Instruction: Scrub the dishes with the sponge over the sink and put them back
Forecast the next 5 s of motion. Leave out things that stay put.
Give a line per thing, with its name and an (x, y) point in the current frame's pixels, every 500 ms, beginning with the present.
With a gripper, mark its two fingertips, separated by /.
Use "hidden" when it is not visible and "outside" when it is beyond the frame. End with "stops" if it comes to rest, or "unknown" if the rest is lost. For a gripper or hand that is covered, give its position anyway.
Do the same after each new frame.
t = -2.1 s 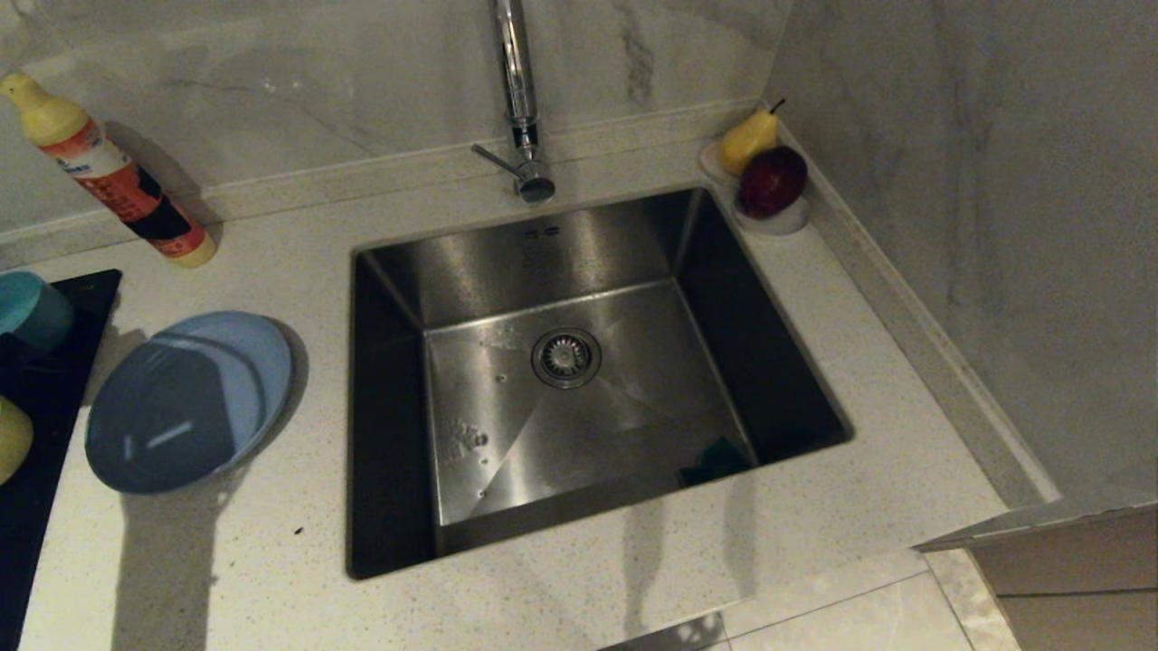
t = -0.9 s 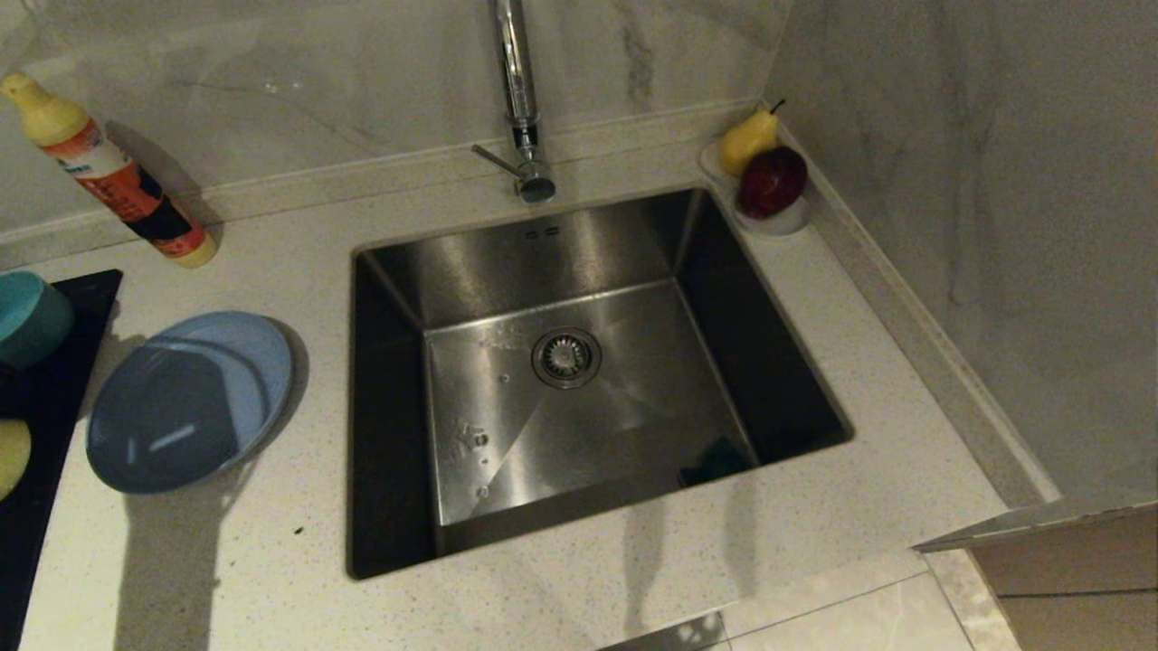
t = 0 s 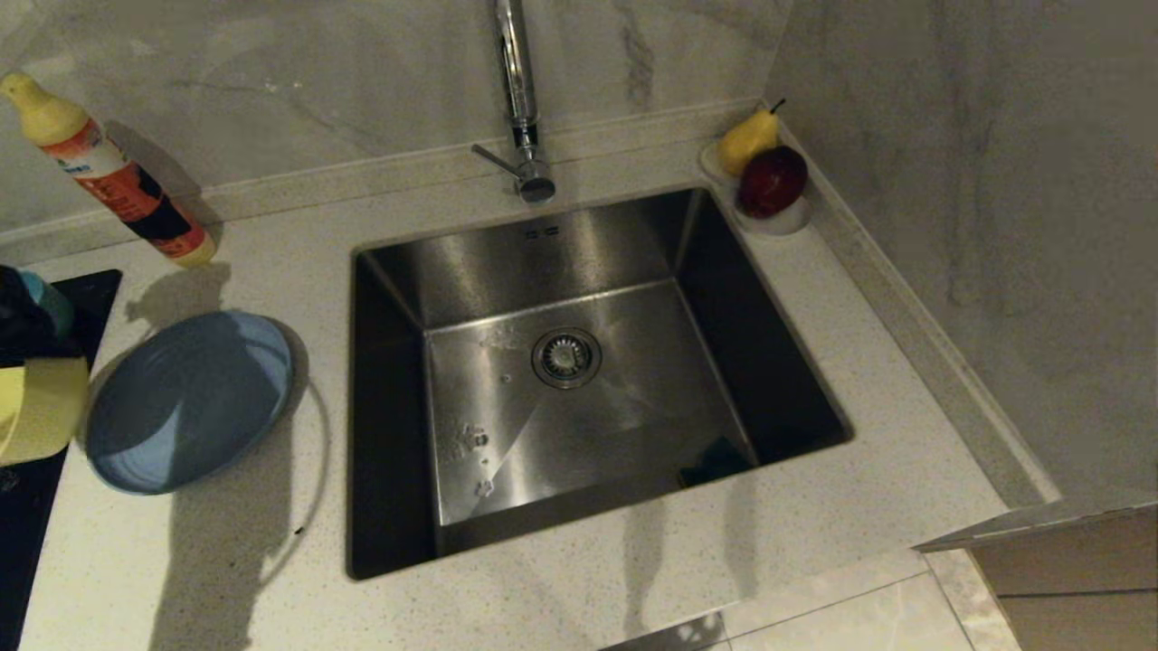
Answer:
yellow bowl: (20, 411) (131, 388) (166, 374) (180, 368) stops
robot's left gripper: (69, 355)/(70, 354) (185, 342)/(186, 342) (219, 344)/(220, 343) (233, 345)/(235, 344) (195, 341)/(253, 318) (109, 272)/(171, 242) outside outside outside/(1, 239) outside/(57, 236) (7, 276)/(89, 233)

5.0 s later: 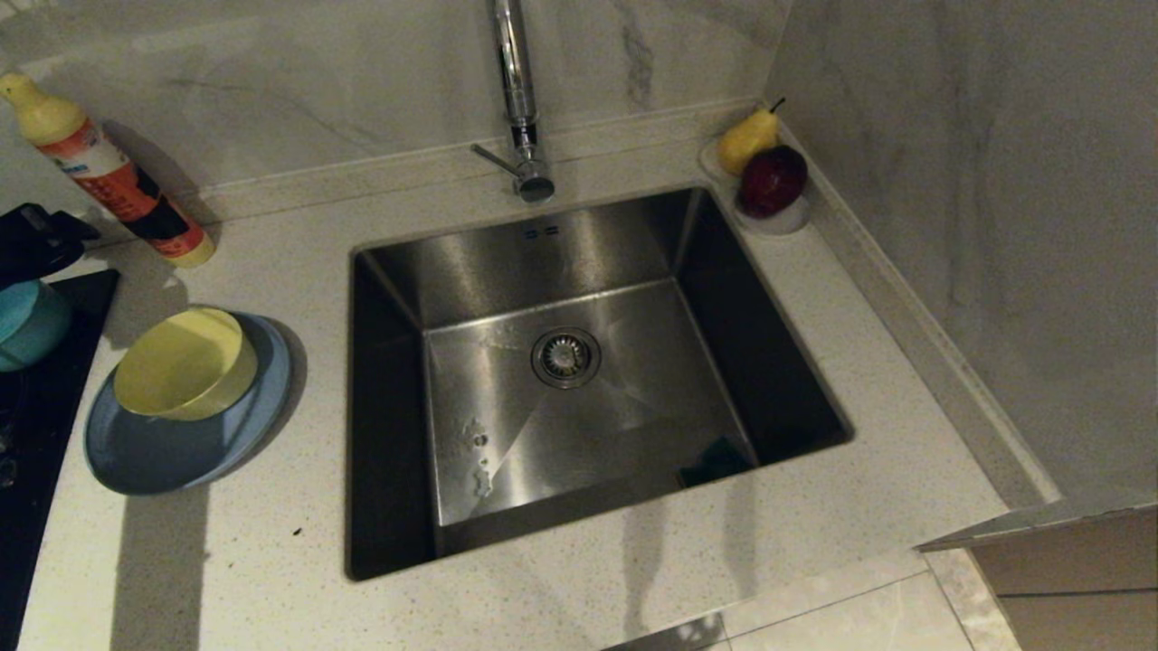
teal bowl: (13, 325) (13, 324) (13, 322) (17, 315) (18, 307) (5, 293) (19, 293) (92, 328) (136, 349) (158, 357) (181, 357)
robot's left gripper: (7, 276)/(89, 233) (21, 289)/(104, 246) (25, 303)/(110, 261) (49, 302)/(98, 277) (61, 279)/(65, 277) (28, 252)/(32, 250) (69, 241)/(73, 239) (158, 309)/(162, 307) (211, 313)/(215, 312) (224, 333)/(228, 332) (213, 340)/(244, 332)

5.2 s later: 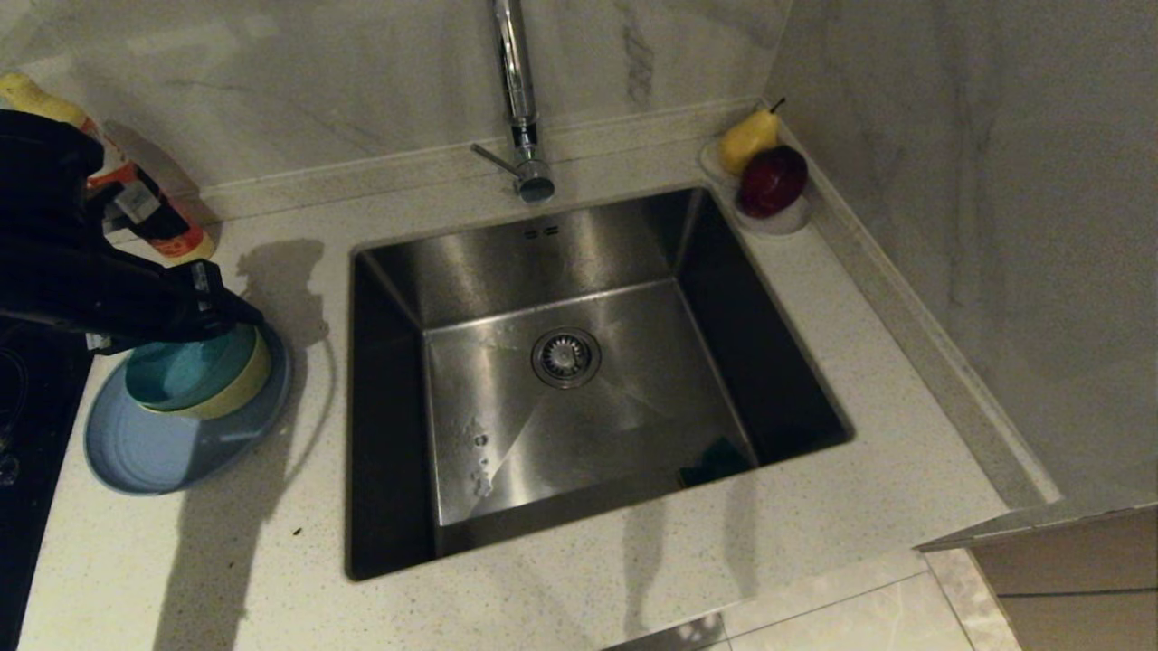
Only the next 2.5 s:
robot's left gripper: (202, 332)/(254, 317) (146, 247)/(212, 220) (179, 196)/(181, 195) (133, 236)/(135, 237) outside outside

